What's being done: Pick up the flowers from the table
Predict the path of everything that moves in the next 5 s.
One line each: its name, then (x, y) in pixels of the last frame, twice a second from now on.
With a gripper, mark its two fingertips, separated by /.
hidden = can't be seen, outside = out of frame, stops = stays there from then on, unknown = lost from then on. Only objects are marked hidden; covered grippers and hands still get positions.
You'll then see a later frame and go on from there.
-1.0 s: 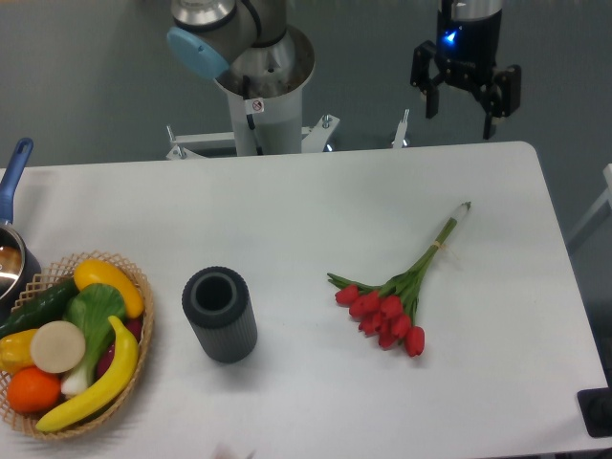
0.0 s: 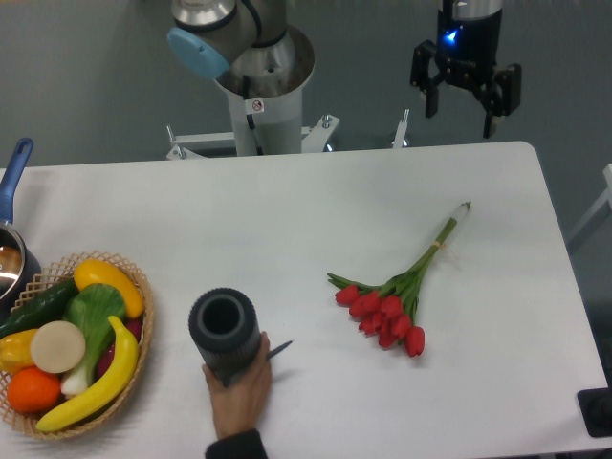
gripper: (486, 134)/(433, 115) (479, 142)/(424, 126) (461, 170)/(405, 154) (452, 213)/(398, 194) (456, 254)/(406, 232) (453, 274)/(407, 249) (435, 283)/(392, 257) (429, 291)/(387, 265) (422, 289)/(390, 269) (416, 286)/(395, 274) (418, 284)/(401, 273)

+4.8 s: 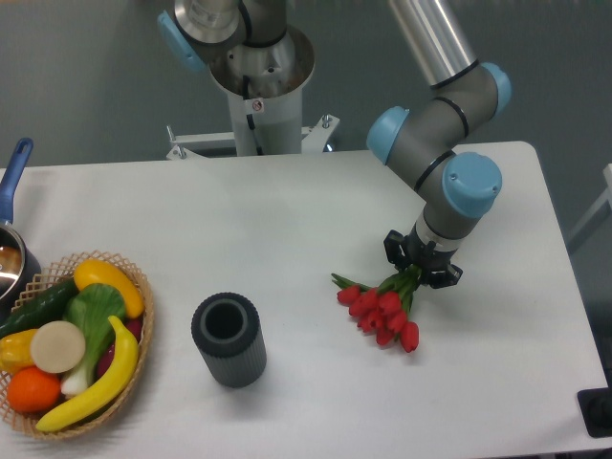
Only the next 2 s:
bunch of red tulips: (397, 287) (394, 285) (389, 281) (383, 267) (393, 254)
gripper: (417, 285)/(399, 275) (420, 281)/(403, 271) (408, 277)/(386, 268) (397, 273)/(371, 263) (413, 255)/(386, 247)

